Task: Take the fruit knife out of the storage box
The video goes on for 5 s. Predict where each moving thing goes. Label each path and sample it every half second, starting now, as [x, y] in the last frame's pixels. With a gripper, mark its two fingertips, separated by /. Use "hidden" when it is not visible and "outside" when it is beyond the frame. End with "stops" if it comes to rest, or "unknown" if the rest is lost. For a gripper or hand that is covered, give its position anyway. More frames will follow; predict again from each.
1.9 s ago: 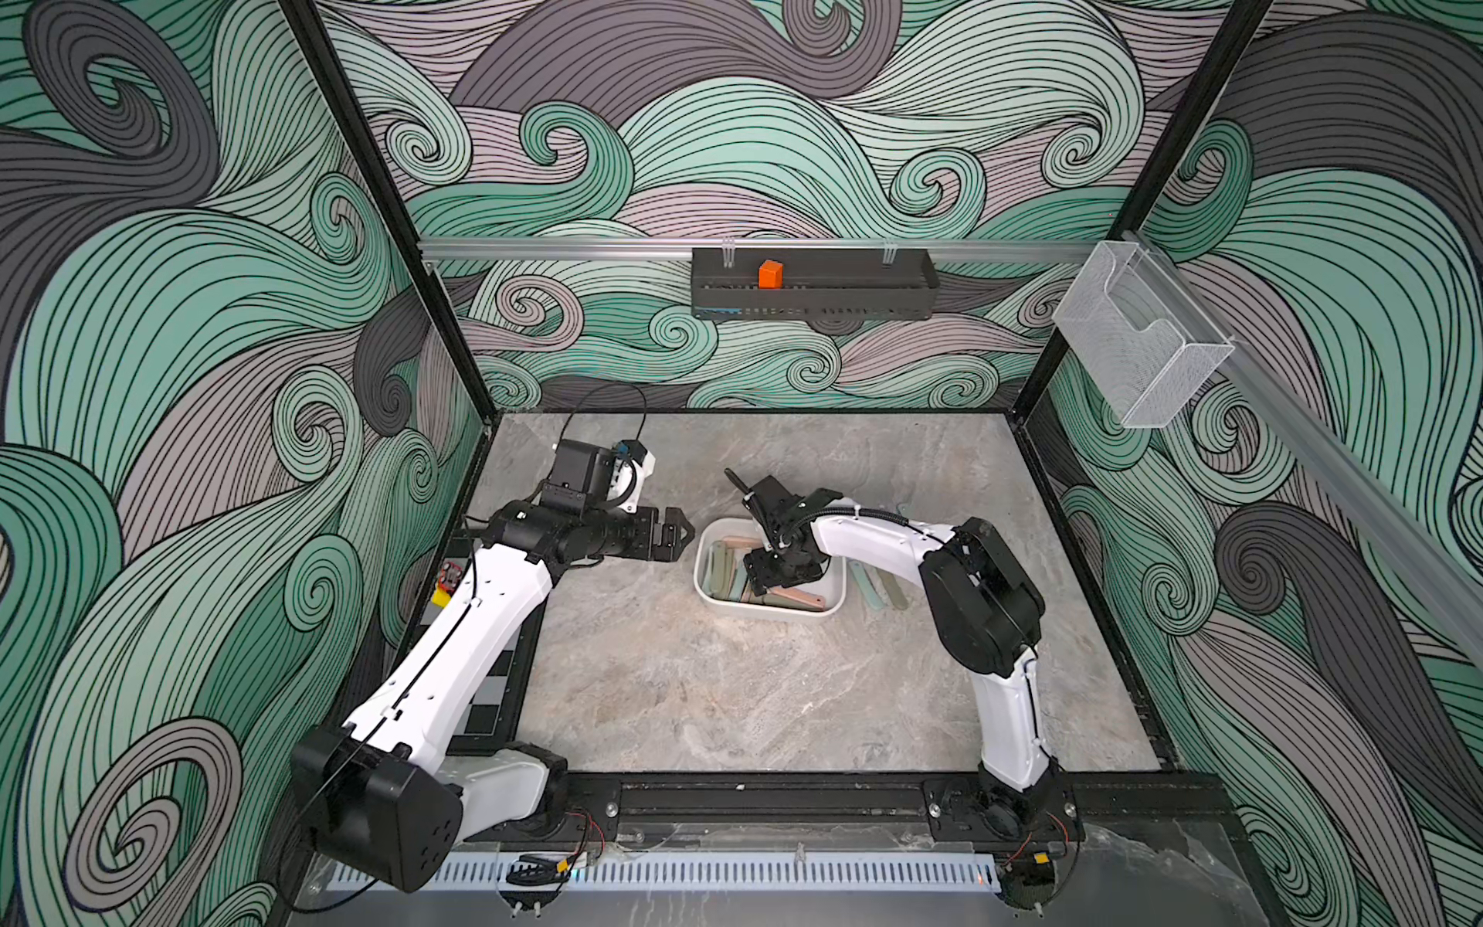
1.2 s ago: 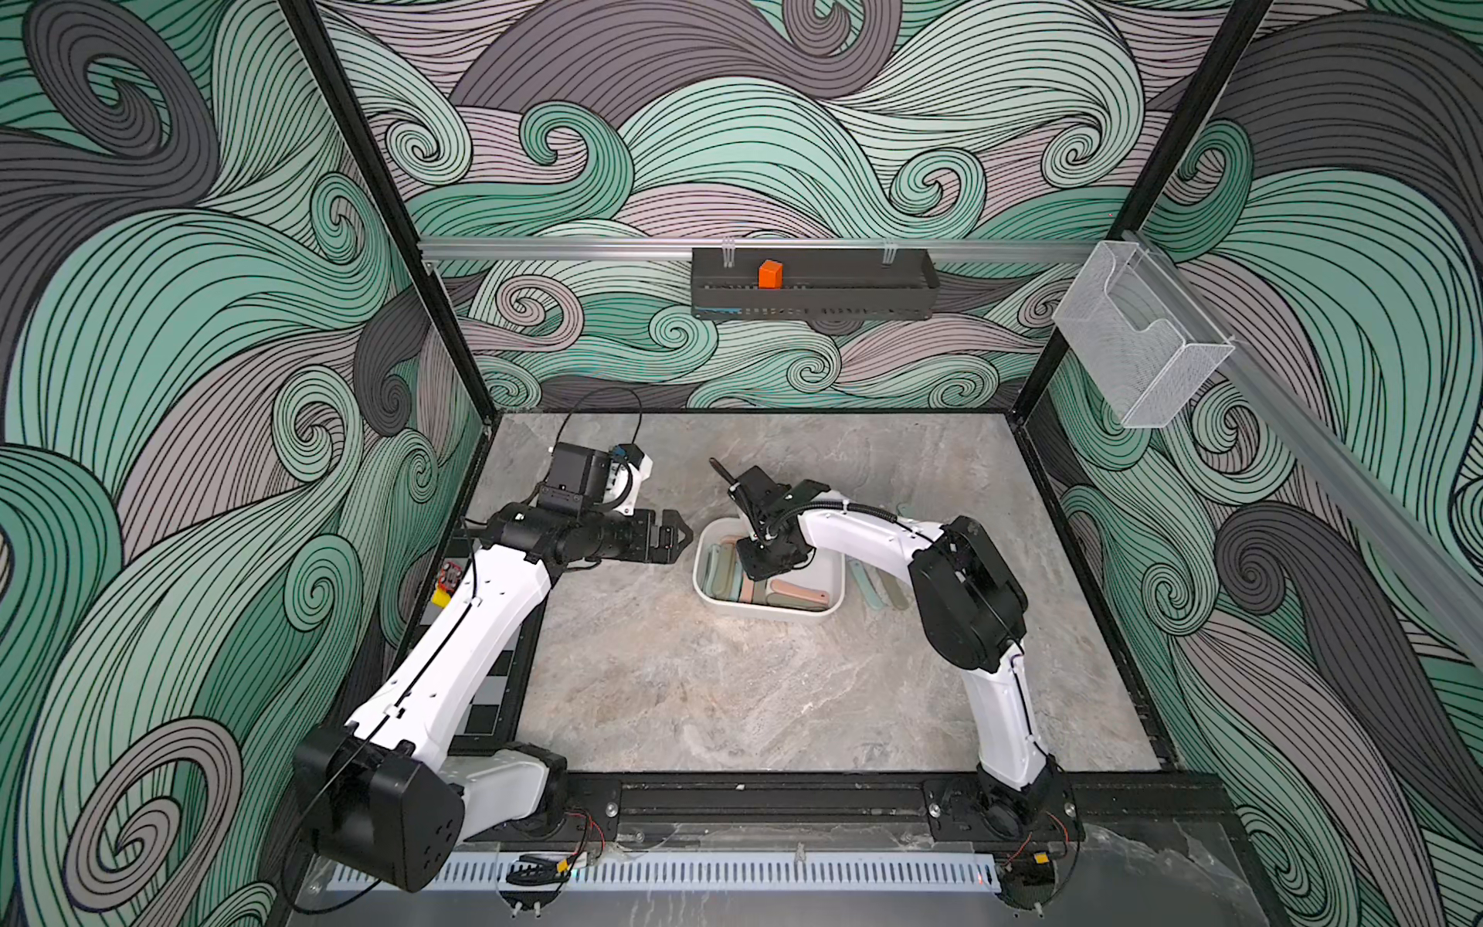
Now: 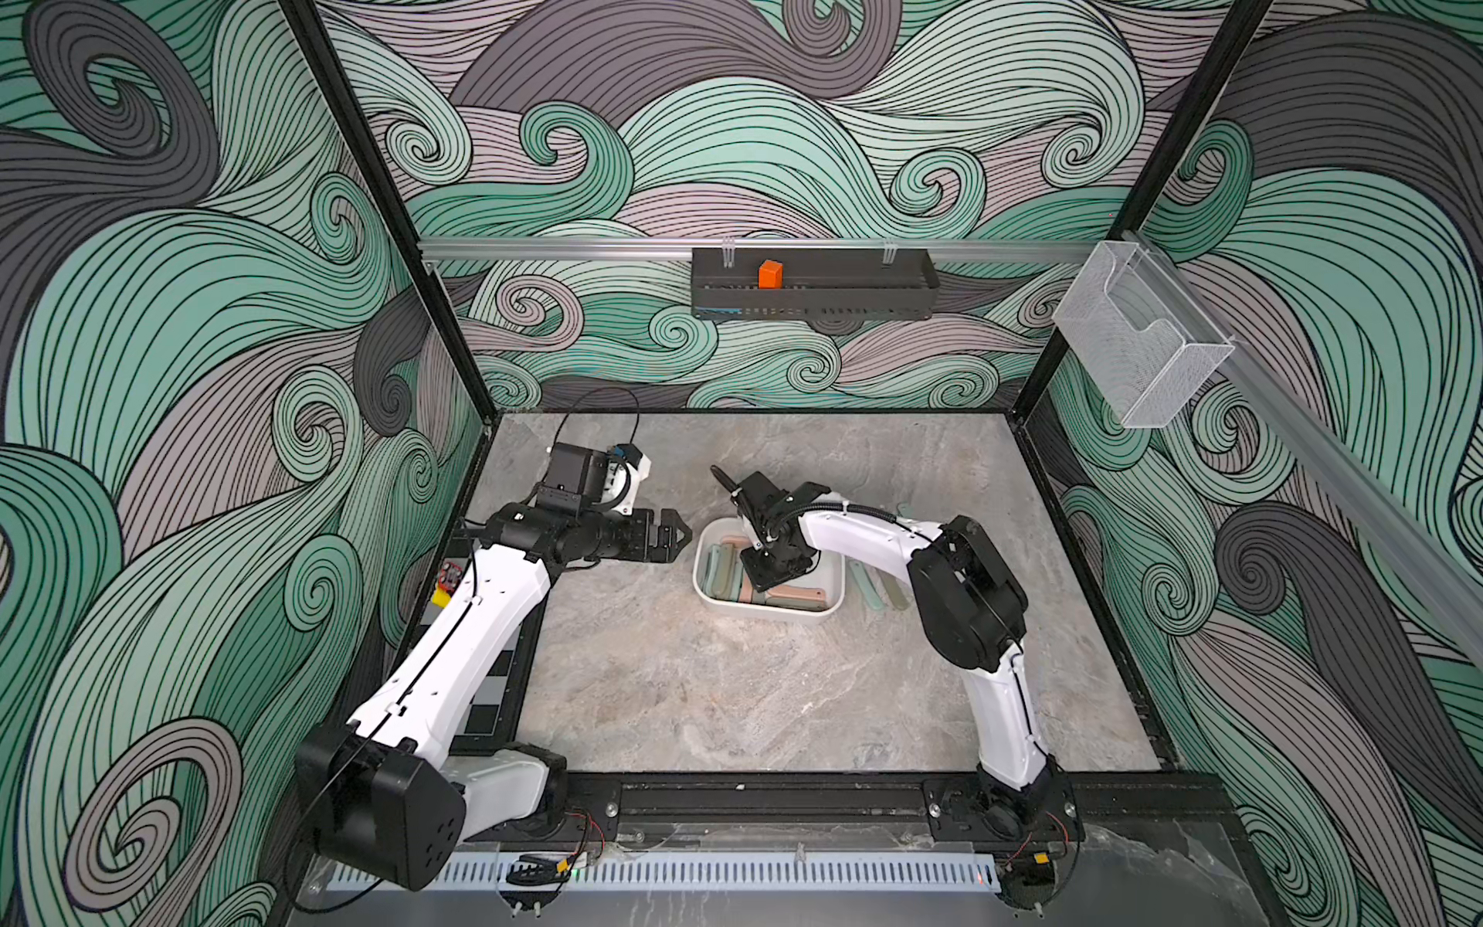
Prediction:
olive fruit knife: [762, 579] [774, 576] [781, 572] [780, 573] [779, 574] [777, 575] [797, 559] [836, 549] [890, 571] [903, 580] [904, 582]
robot's left gripper: [635, 534]/[688, 536] [636, 534]/[689, 536] [637, 534]/[690, 536] [637, 537]/[690, 538] [637, 537]/[689, 537] [641, 537]/[692, 537] [653, 522]/[702, 520] [700, 521]/[748, 521] [739, 532]/[785, 531] [739, 532]/[785, 531] [726, 525]/[774, 527]
robot's right gripper: [755, 585]/[777, 577] [769, 561]/[778, 558] [770, 558]/[792, 549] [764, 569]/[783, 560] [756, 569]/[772, 561] [759, 565]/[769, 560] [764, 538]/[774, 533] [836, 532]/[847, 529] [890, 556]/[902, 555] [891, 565]/[908, 564] [878, 552]/[913, 549]

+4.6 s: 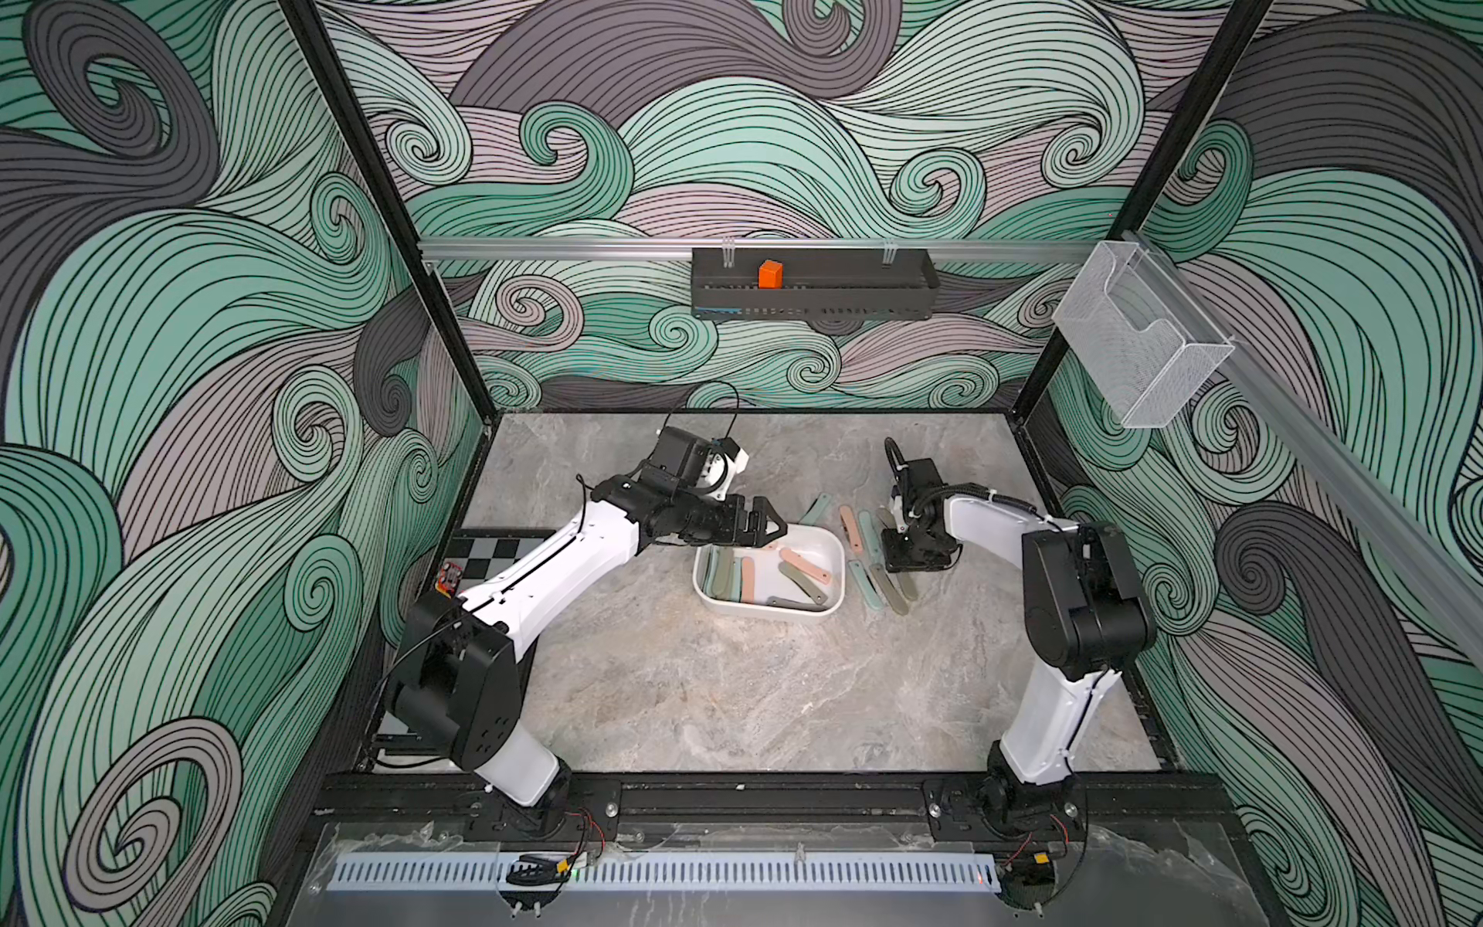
robot's left gripper: [738, 532]/[785, 531] [714, 518]/[763, 519] [655, 523]/[705, 521] [650, 528]/[700, 525] stops
robot's right gripper: [888, 567]/[913, 566] [863, 547]/[898, 542] [783, 561]/[811, 546] [788, 582]/[807, 569] [776, 578]/[795, 565] [775, 568]/[783, 563] [777, 545]/[790, 536] [796, 571]/[817, 554] [787, 572]/[813, 552] [778, 569]/[790, 560] [785, 565]/[793, 558]

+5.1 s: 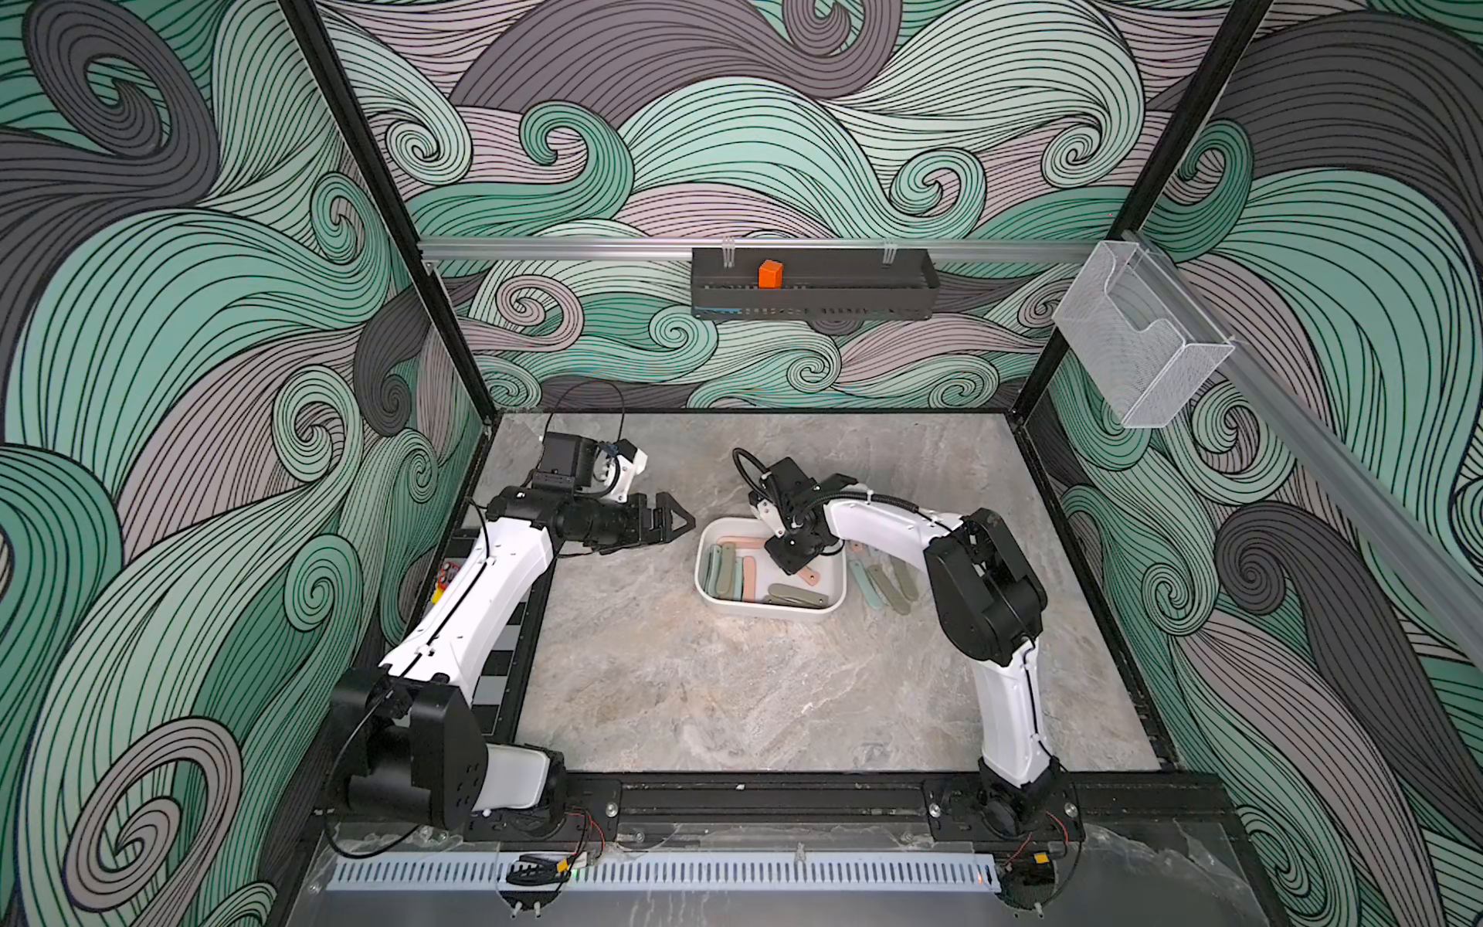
pink fruit knife: [799, 565] [804, 559] [850, 549] [906, 567] [927, 578] [929, 579] [929, 579] hidden hidden hidden hidden
robot's left gripper: [648, 534]/[692, 524] [655, 534]/[698, 521] [692, 522]/[736, 516] [734, 525]/[780, 523] [740, 524]/[785, 523] [735, 523]/[781, 523] [687, 507]/[740, 512] [634, 513]/[689, 515] stops
robot's right gripper: [784, 563]/[792, 556] [786, 551]/[794, 544] [820, 527]/[830, 522] [898, 554]/[909, 554] [920, 569]/[931, 570] [907, 570]/[942, 572] [819, 544]/[869, 535] [751, 572]/[788, 556] [738, 577]/[761, 565] [746, 569]/[768, 559] [766, 571]/[791, 560]

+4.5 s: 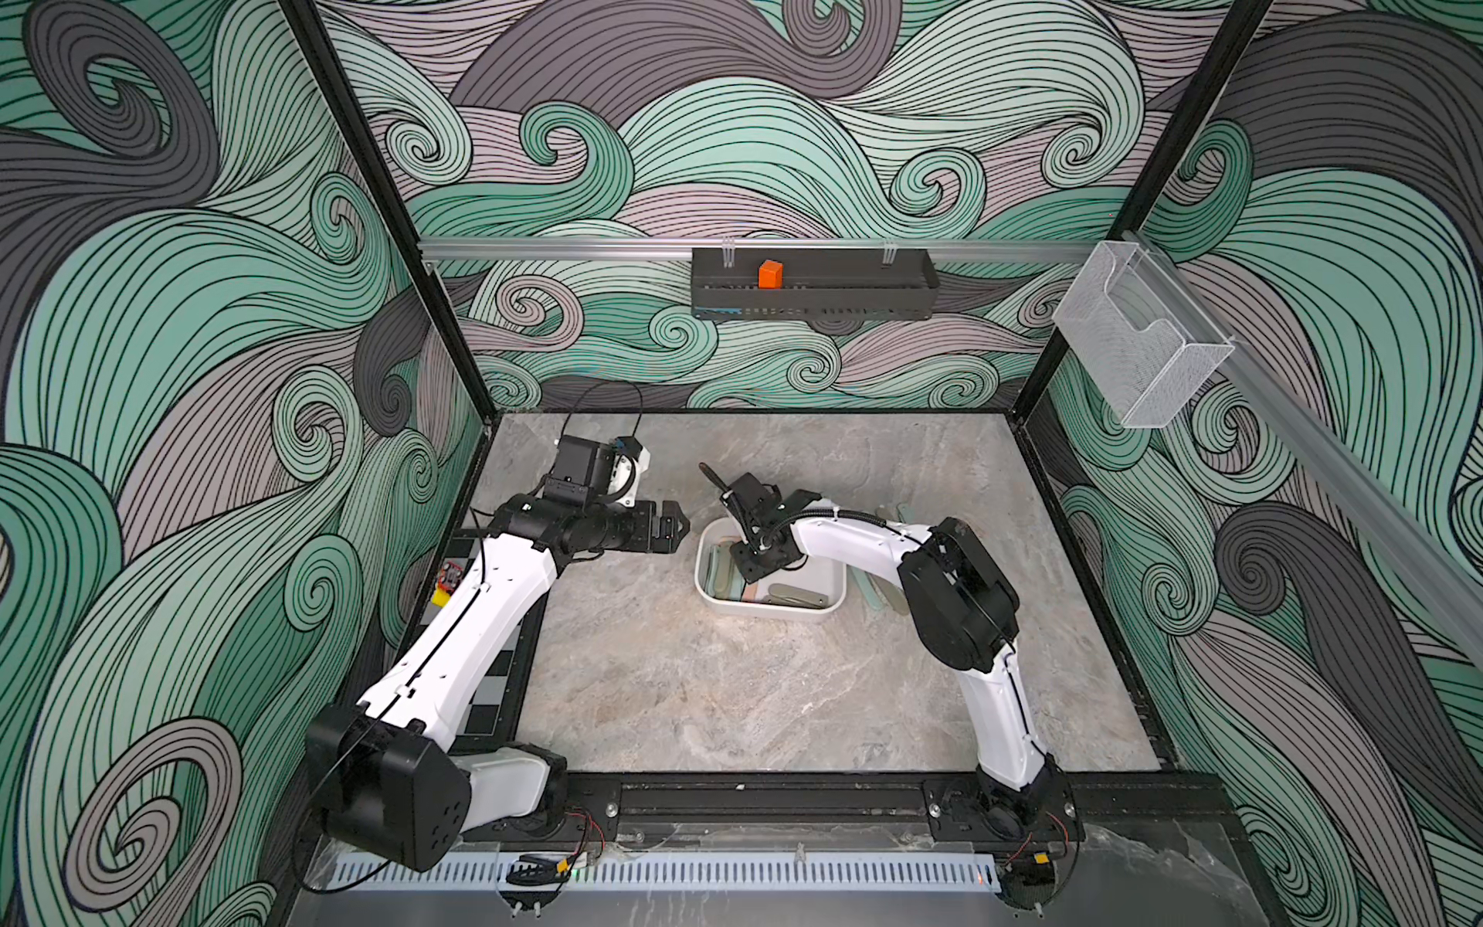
robot's right gripper: [746, 569]/[768, 559] [766, 571]/[791, 560] [765, 578]/[781, 574] [742, 553]/[761, 547] [722, 572]/[746, 568] [715, 574]/[730, 572] [709, 570]/[720, 569] [707, 566]/[715, 565] [719, 558]/[726, 557] [720, 553]/[737, 548] [707, 560]/[726, 549]

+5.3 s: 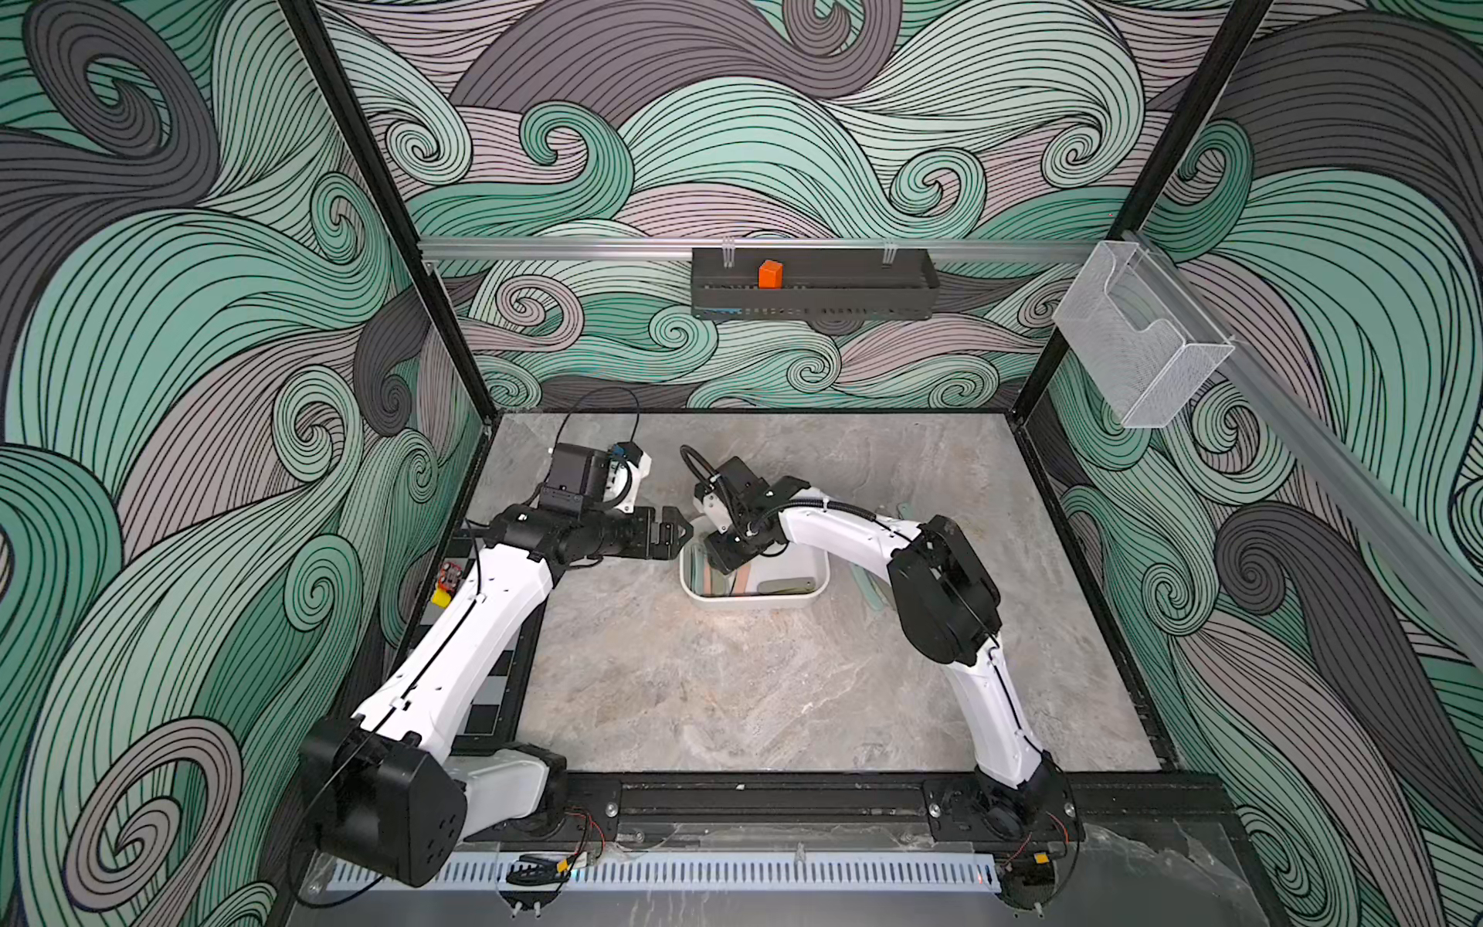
olive fruit knife: [718, 568] [721, 568] [746, 569] [793, 570] [840, 572] [850, 578] [846, 586] stops
robot's left gripper: [637, 530]/[690, 532] [636, 530]/[689, 532] [635, 530]/[688, 531] [642, 531]/[693, 531] [693, 539]/[744, 543] [717, 554]/[768, 562] [711, 552]/[764, 560] [676, 494]/[734, 503] [611, 522]/[668, 520] [608, 536]/[664, 533] [606, 537]/[662, 534]
robot's right gripper: [711, 564]/[730, 552] [712, 567]/[724, 559] [716, 561]/[725, 555] [727, 543]/[736, 536] [825, 540]/[836, 537] [844, 589]/[855, 587] [835, 591]/[866, 587] [798, 536]/[831, 527] [720, 564]/[746, 548] [704, 567]/[725, 551] [712, 565]/[722, 558]

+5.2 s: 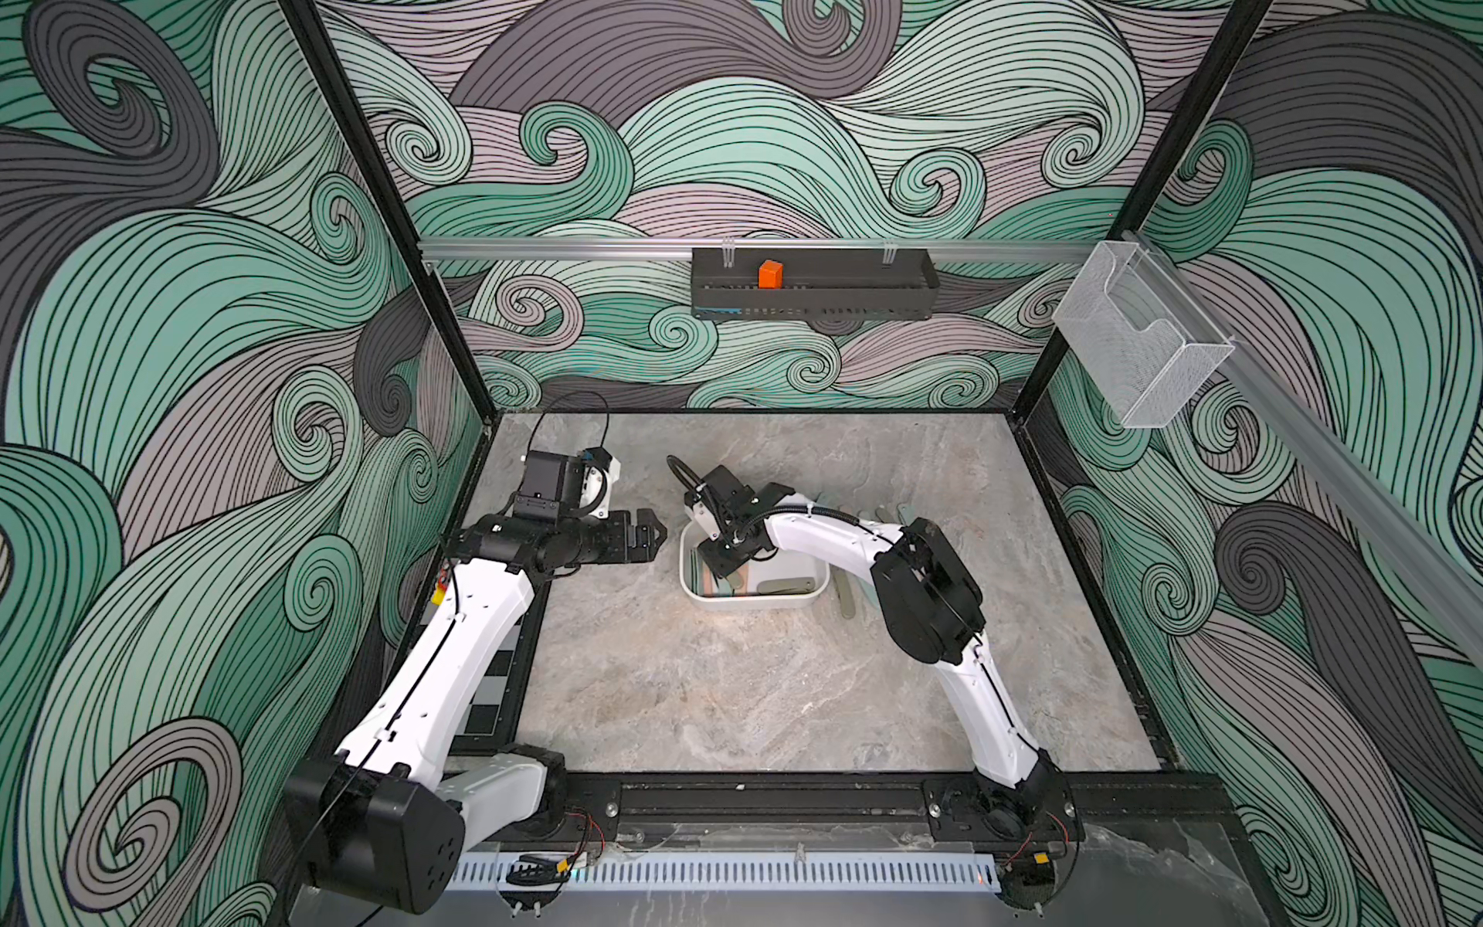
robot's left gripper: [608, 537]/[664, 534] [623, 535]/[675, 531] [678, 512]/[727, 511] [716, 518]/[766, 520] [714, 523]/[763, 525] [700, 517]/[752, 522] [631, 503]/[685, 501] [619, 533]/[672, 529] [619, 533]/[672, 528] [621, 533]/[673, 528] [631, 530]/[681, 525]
robot's right gripper: [713, 565]/[723, 557] [717, 543]/[727, 536] [787, 498]/[799, 494] [835, 513]/[846, 511] [827, 530]/[840, 529] [827, 520]/[852, 518] [762, 534]/[804, 523] [726, 573]/[760, 559] [734, 566]/[752, 558] [743, 557]/[753, 553] [750, 544]/[760, 540]

